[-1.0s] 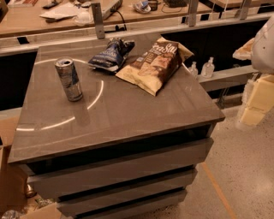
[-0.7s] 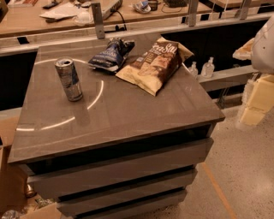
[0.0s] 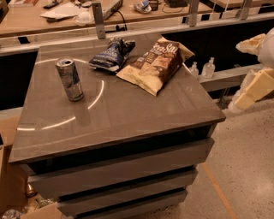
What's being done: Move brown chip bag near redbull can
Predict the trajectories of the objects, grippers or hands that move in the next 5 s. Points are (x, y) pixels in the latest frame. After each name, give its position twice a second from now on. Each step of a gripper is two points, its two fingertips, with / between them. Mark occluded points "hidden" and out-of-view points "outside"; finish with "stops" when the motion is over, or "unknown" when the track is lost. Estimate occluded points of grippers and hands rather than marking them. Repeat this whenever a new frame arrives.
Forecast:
robot gripper: (232, 109)/(238, 47) (221, 88)/(232, 37) (209, 74)/(220, 32) (198, 65)/(209, 30) (188, 62)/(200, 32) (191, 61)/(204, 31) (189, 62)/(205, 32) (186, 65)/(204, 35) (182, 67)/(204, 39) (179, 69)/(201, 41) (176, 65)/(191, 44)

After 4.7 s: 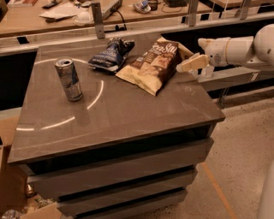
brown chip bag: (155, 65) (154, 65) (152, 66) (150, 67) (149, 70) (146, 75) (140, 79) (134, 81) (127, 82) (121, 83) (118, 83)
Red Bull can: (69, 80) (69, 80) (69, 80) (69, 80) (69, 80) (69, 80) (69, 80) (69, 80) (68, 80) (65, 79) (62, 79)
robot gripper: (178, 68)/(199, 41) (175, 63)/(186, 46) (176, 59)/(180, 50) (179, 56)/(180, 53) (180, 63)/(182, 59) (179, 74)/(179, 70) (170, 85)/(170, 80) (160, 90)/(160, 86) (152, 93)/(152, 88) (146, 94)/(146, 89) (143, 95)/(143, 90)

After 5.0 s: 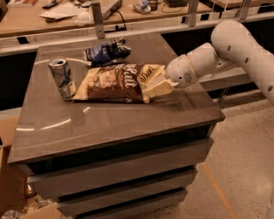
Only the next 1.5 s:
robot gripper: (143, 95)/(143, 90) (145, 97)/(145, 81) (156, 98)/(159, 67) (166, 98)/(173, 57)

